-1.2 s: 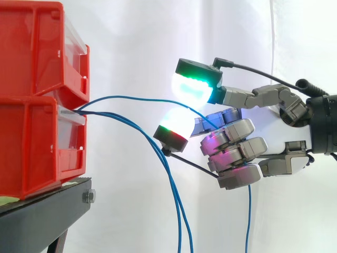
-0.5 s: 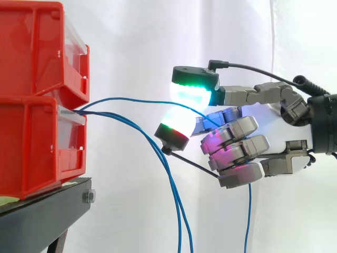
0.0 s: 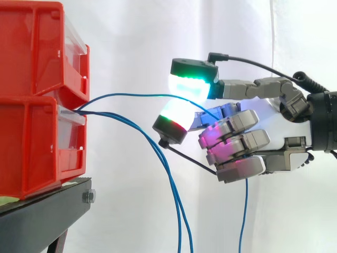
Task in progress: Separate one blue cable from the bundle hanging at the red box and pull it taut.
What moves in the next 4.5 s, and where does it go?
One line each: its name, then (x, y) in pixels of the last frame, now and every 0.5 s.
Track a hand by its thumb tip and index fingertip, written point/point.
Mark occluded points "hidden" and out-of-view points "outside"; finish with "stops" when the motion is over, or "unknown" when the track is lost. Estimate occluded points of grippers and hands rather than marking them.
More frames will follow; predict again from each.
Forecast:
five-fingered robot hand: (186, 94)/(180, 106) (185, 86)/(178, 100) (187, 90)/(182, 107) (189, 95)/(187, 111) stops

